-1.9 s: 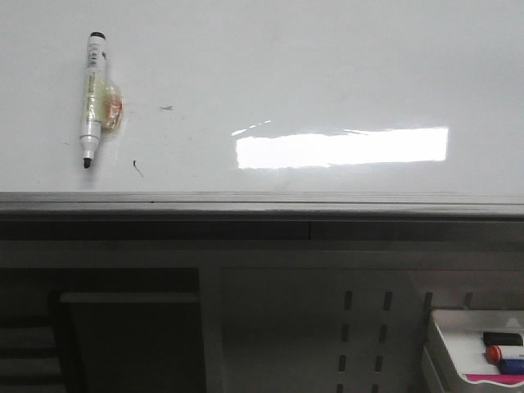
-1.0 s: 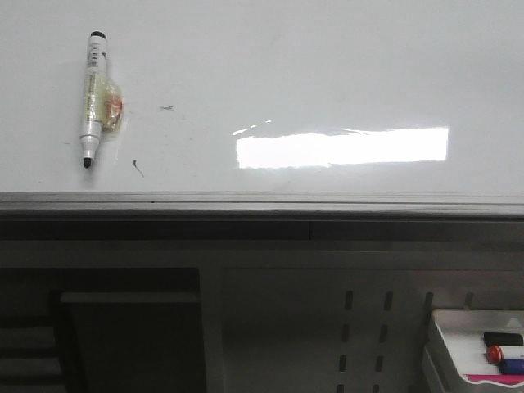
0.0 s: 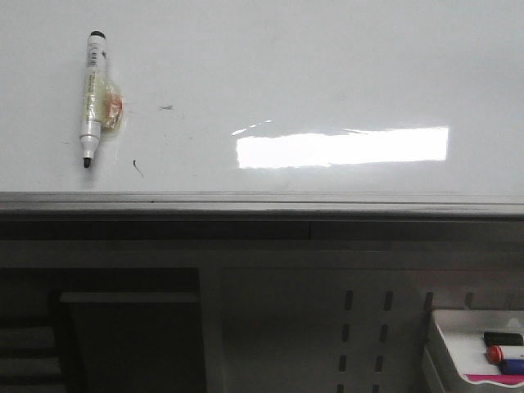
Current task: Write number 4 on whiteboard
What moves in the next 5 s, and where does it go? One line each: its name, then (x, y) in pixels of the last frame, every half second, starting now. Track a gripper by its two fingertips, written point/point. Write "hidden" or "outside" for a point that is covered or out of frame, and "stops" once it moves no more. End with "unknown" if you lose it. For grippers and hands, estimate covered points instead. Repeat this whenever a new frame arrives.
white marker with taped red magnet: (97, 99) (97, 99) (97, 99) (97, 99) (97, 99) (97, 99) (152, 99) (194, 87) (201, 73) (201, 71) (211, 46)
left gripper: outside outside outside outside (105, 108)/(75, 67) (120, 121)/(91, 85) (158, 132)/(138, 105) (188, 130)/(173, 101) (197, 121)/(181, 84) (192, 119)/(170, 77) (145, 89)/(101, 34)
right gripper: outside outside outside outside outside outside outside outside (233, 17)/(285, 38) (218, 33)/(254, 46) (224, 15)/(257, 25)

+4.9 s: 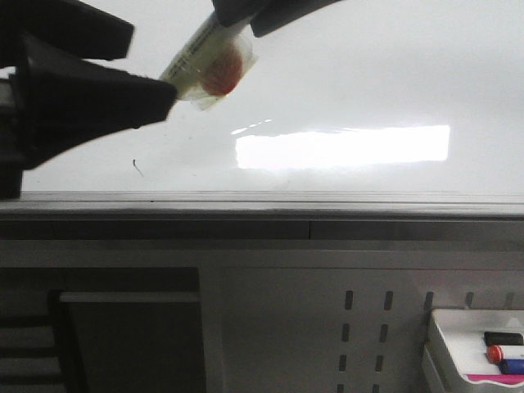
white marker with taped red magnet: (205, 56) (236, 17) (263, 20) (272, 56) (268, 57) (236, 93) (190, 86) (178, 93) (124, 84) (102, 87) (108, 90)
left gripper: (172, 101)/(131, 41) (62, 56)/(8, 18) (53, 62)/(0, 29) (53, 62)/(0, 29) (53, 62)/(0, 29) (94, 89)/(42, 49) (159, 135)/(117, 91) (168, 150)/(148, 123) (127, 129)/(110, 104) (117, 123)/(89, 112) (113, 103)/(75, 116)
right gripper: (221, 20)/(255, 32) (233, 0)/(263, 3) outside (278, 31)/(304, 38) (275, 32)/(300, 39) (238, 66)/(268, 73) (192, 53)/(225, 60) (177, 55)/(212, 63) outside outside outside

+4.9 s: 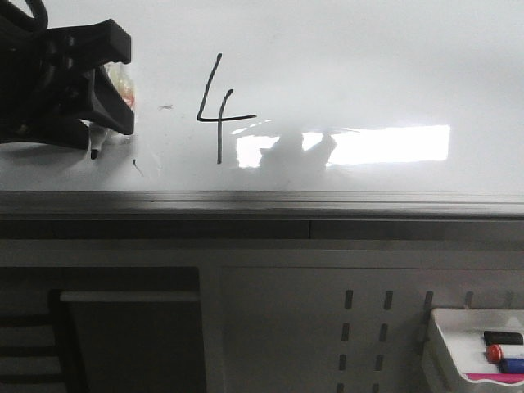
left gripper: (131, 124)/(88, 137) (41, 23)/(26, 35) outside outside outside outside outside outside outside outside outside

